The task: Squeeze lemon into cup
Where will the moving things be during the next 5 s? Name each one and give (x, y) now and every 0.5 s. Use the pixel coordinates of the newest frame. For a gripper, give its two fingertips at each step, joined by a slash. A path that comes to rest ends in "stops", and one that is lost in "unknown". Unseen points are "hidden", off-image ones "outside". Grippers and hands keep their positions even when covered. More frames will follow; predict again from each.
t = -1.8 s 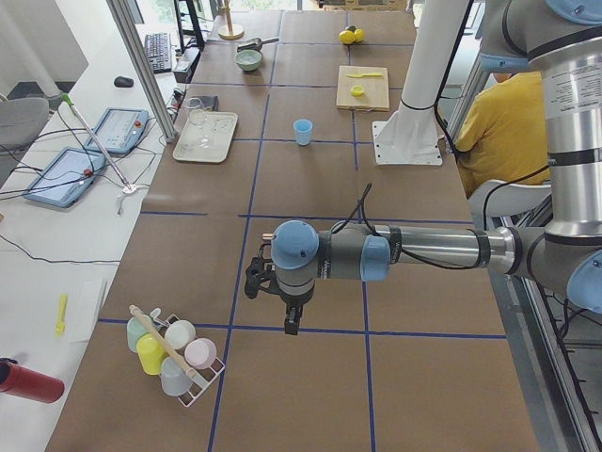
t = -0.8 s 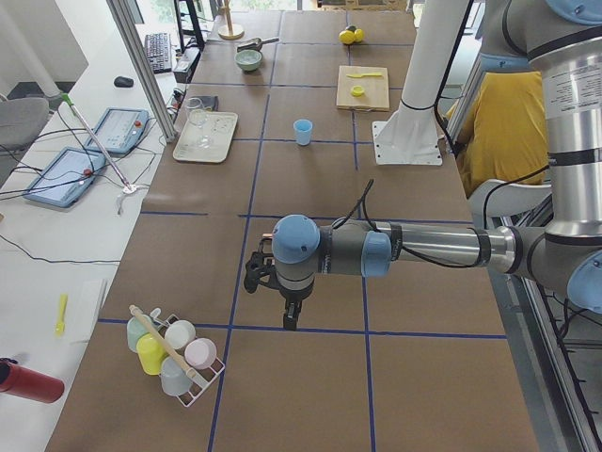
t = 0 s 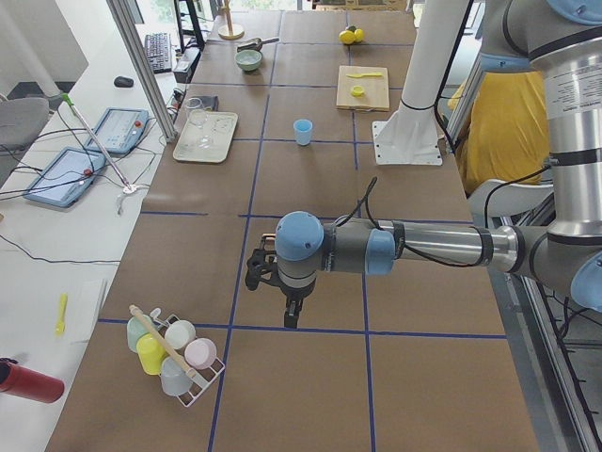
robot's right gripper: (315, 12)/(310, 4) (319, 26)/(315, 19) (332, 49)/(329, 41) (345, 75)/(344, 66) (353, 91)/(351, 81) (355, 96)/(353, 85) stops

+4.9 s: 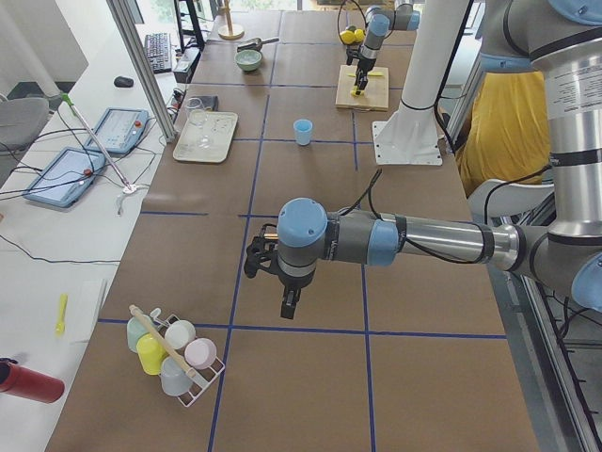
yellow lemon slice: (357, 90) (356, 89) (349, 91) (329, 100) (309, 108) (303, 114) (302, 117) hidden hidden hidden hidden
robot's right gripper: (358, 96)/(356, 89) (358, 88)/(357, 83) (353, 87)/(352, 83) (334, 90)/(335, 86) (306, 106)/(308, 101) (301, 114)/(303, 109) (301, 116)/(302, 112) (299, 119)/(303, 111) (299, 119)/(305, 106) (295, 108)/(299, 95) (289, 69)/(288, 57)

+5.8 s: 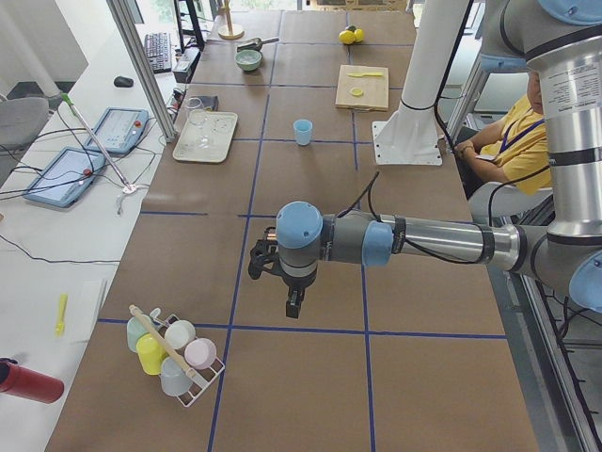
robot's left gripper: (295, 311)/(303, 279) (292, 305)/(300, 273) (281, 274)/(288, 245) (281, 231)/(288, 208) (278, 205)/(286, 183) (274, 197)/(281, 176) (263, 188)/(271, 167) (251, 194)/(262, 173) (252, 211)/(261, 190) (264, 242)/(269, 222) (268, 248)/(271, 232)
robot's right gripper: (309, 8)/outside outside outside stops

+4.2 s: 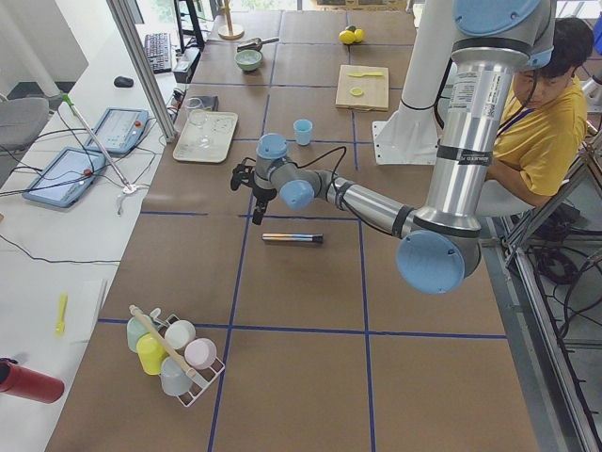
metal muddler with black tip: (293, 238) (293, 238) (293, 238) (293, 238) (285, 222) (273, 195) (263, 168) (275, 132) (286, 96) (293, 85) (296, 94)
robot's left gripper: (258, 225)/(265, 205) (266, 248)/(270, 230) (269, 246)/(272, 231) (272, 246)/(275, 231) (273, 241)/(275, 234) (268, 221)/(270, 215) (241, 161)/(245, 156) (243, 104)/(248, 99) (272, 69)/(279, 65) (286, 66)/(292, 63) (290, 79)/(297, 76)
robot's right gripper: outside outside outside outside outside outside outside outside outside (320, 10)/(320, 2) (321, 12)/(320, 4)

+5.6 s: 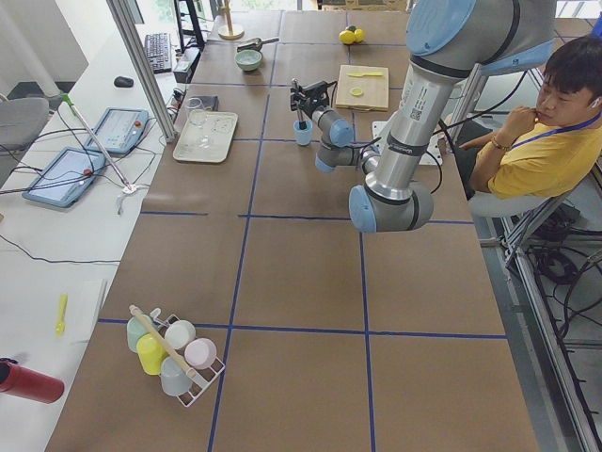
metal muddler with black tip: (299, 106) (296, 100) (294, 94) (290, 93) (282, 114) (282, 145) (285, 179) (293, 214) (294, 237) stops
robot's left gripper: (292, 91)/(298, 89) (293, 103)/(299, 100) (294, 85)/(300, 83) (283, 75)/(289, 73) (270, 99)/(276, 96) (262, 133)/(267, 130) (265, 173)/(268, 169) (273, 216)/(275, 212) (275, 239)/(276, 234) (272, 239)/(276, 227) (235, 230)/(248, 215)

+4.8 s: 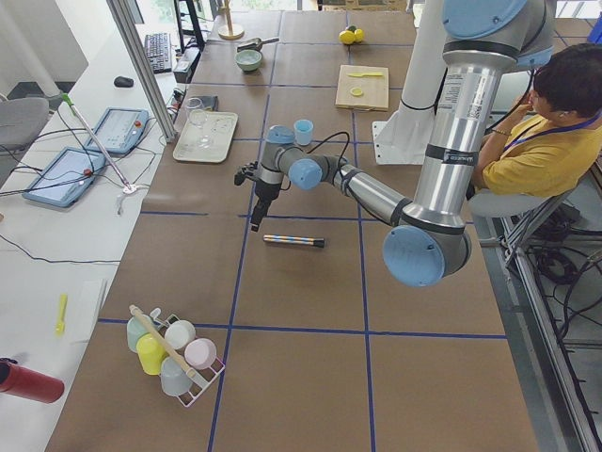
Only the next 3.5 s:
robot's left gripper: (255, 231)/(263, 217) (212, 245)/(232, 227) (226, 320)/(244, 290) (273, 355)/(280, 317) (274, 355)/(282, 318) (272, 347)/(282, 312) stops

